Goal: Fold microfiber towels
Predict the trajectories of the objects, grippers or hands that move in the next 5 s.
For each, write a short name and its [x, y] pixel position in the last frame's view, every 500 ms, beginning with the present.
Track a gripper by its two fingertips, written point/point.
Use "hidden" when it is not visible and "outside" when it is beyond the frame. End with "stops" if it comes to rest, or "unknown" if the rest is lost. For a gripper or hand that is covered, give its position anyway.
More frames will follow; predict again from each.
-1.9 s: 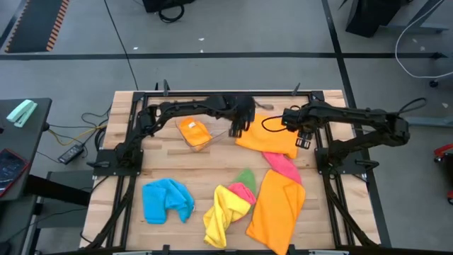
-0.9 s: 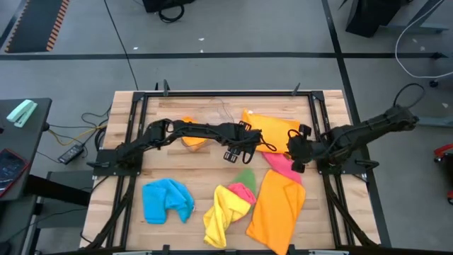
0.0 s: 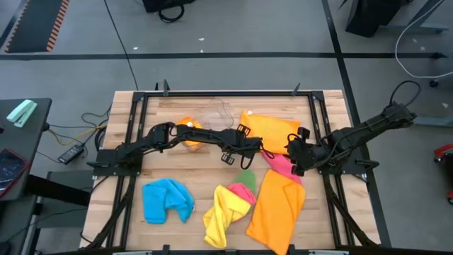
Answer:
orange microfiber towel: [269, 133] [263, 137] [262, 140] [263, 142] [263, 143] stops
robot's left gripper: [237, 142]/[237, 143] [237, 149]/[237, 150] [239, 157]/[239, 158] [244, 162]/[244, 163] [246, 165]/[246, 166] [245, 165]/[244, 169] [242, 164]/[241, 171] [238, 161]/[238, 167] [238, 155]/[239, 166] [236, 153]/[237, 161] [236, 155]/[236, 156]
robot's right gripper: [283, 155]/[285, 148] [267, 163]/[267, 155] [253, 168]/[254, 160] [248, 168]/[248, 159] [247, 166]/[247, 159] [247, 163]/[247, 162] [252, 158]/[252, 157] [254, 158]/[254, 158] [253, 158]/[253, 158] [253, 158]/[253, 157] [253, 163]/[253, 162]

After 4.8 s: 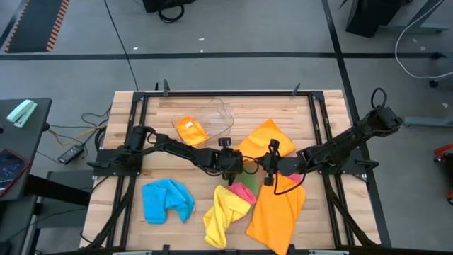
orange microfiber towel: [263, 145] [260, 148] [258, 152] [254, 166] [256, 166] [257, 160] [258, 157] stops
robot's left gripper: [235, 153]/[235, 155] [232, 156]/[232, 157] [231, 164]/[230, 164] [232, 185]/[231, 185] [235, 183]/[234, 183] [241, 154]/[241, 155] [244, 148]/[244, 149] [244, 148]/[243, 154] [244, 151]/[243, 159] [245, 157]/[244, 166] [237, 160]/[236, 168]
robot's right gripper: [253, 160]/[253, 159] [255, 170]/[255, 170] [257, 169]/[257, 169] [264, 187]/[263, 187] [267, 188]/[267, 188] [269, 163]/[269, 162] [272, 155]/[272, 154] [274, 154]/[274, 150] [277, 146]/[278, 139] [278, 152]/[278, 145] [279, 160]/[280, 152]

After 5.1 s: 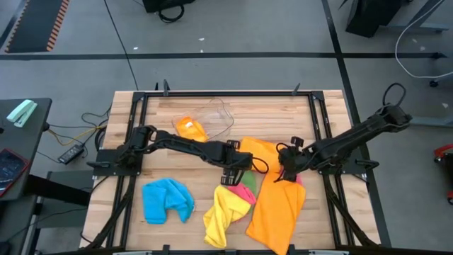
orange microfiber towel: [260, 154] [260, 154] [260, 154] [260, 154] [260, 154] [259, 160] [258, 164] stops
robot's left gripper: [237, 161]/[235, 168] [235, 162]/[234, 168] [236, 162]/[235, 168] [235, 162]/[235, 168] [237, 159]/[236, 165] [241, 154]/[240, 160] [254, 160]/[252, 168] [256, 158]/[253, 168] [254, 166]/[253, 170] [255, 172]/[255, 172] [254, 173]/[254, 174]
robot's right gripper: [281, 163]/[282, 156] [282, 165]/[282, 157] [280, 162]/[280, 155] [278, 158]/[279, 153] [275, 153]/[275, 151] [266, 168]/[266, 167] [266, 184]/[266, 182] [265, 184]/[265, 183] [265, 184]/[265, 182] [267, 178]/[266, 175] [271, 165]/[273, 156]

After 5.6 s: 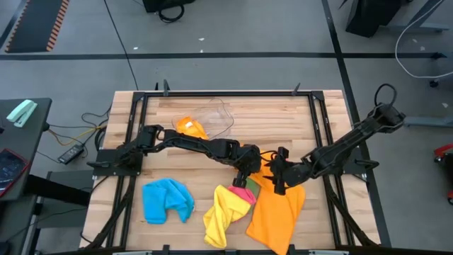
robot's left gripper: [254, 172]/[254, 173] [255, 172]/[255, 173] [255, 167]/[254, 172] [265, 166]/[261, 176] [258, 160]/[255, 167] [253, 158]/[252, 161] [247, 161]/[247, 161] [238, 183]/[237, 183] [241, 167]/[241, 168] [242, 156]/[241, 158] [243, 156]/[243, 157]
robot's right gripper: [263, 177]/[265, 166] [259, 177]/[260, 169] [263, 174]/[263, 174] [266, 174]/[266, 174] [266, 176]/[266, 175] [267, 177]/[267, 177] [266, 174]/[266, 173] [264, 184]/[263, 183] [267, 174]/[267, 173] [270, 161]/[271, 160] [272, 159]/[273, 156]

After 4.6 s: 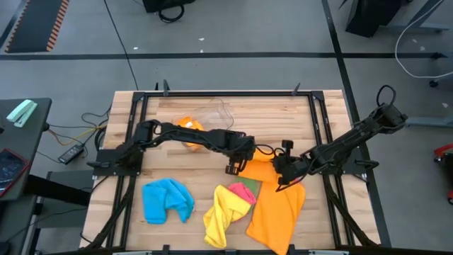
orange microfiber towel: [258, 164] [259, 164] [259, 164] [260, 163] [259, 163] [258, 163] [258, 163] [255, 162] [256, 164] [263, 157] [268, 130]
robot's left gripper: [242, 156]/[242, 157] [243, 155]/[243, 157] [247, 149]/[246, 156] [246, 160]/[244, 166] [245, 160]/[244, 165] [245, 160]/[244, 164] [245, 162]/[244, 166] [245, 168]/[244, 172] [242, 170]/[240, 178] [230, 171]/[228, 179] [224, 165]/[223, 170]
robot's right gripper: [271, 160]/[271, 160] [272, 160]/[273, 155] [278, 160]/[279, 153] [281, 176]/[278, 170] [278, 169]/[274, 166] [273, 169]/[272, 167] [271, 170]/[270, 169] [266, 170]/[266, 169] [267, 166]/[267, 166] [274, 149]/[274, 149] [281, 99]/[281, 99]

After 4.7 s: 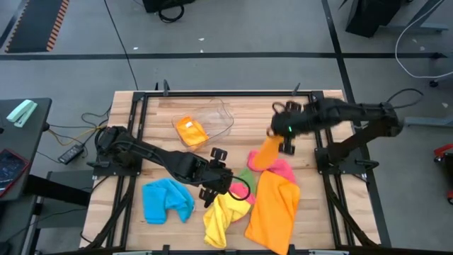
orange microfiber towel: [267, 151] [268, 115] [260, 128] [258, 135] stops
robot's left gripper: [226, 170]/[224, 177] [221, 163]/[220, 169] [219, 165]/[218, 170] [220, 165]/[219, 170] [214, 165]/[214, 170] [214, 165]/[213, 170] [214, 165]/[213, 170] [214, 165]/[213, 169] [214, 166]/[214, 169] [215, 166]/[214, 169] [221, 166]/[221, 170]
robot's right gripper: [277, 131]/[277, 131] [275, 102]/[275, 102] [260, 141]/[260, 139] [264, 151]/[263, 143] [274, 147]/[273, 139] [273, 150]/[270, 143] [271, 149]/[268, 143] [270, 149]/[269, 146] [269, 143]/[269, 143] [277, 144]/[277, 144] [277, 148]/[276, 146]

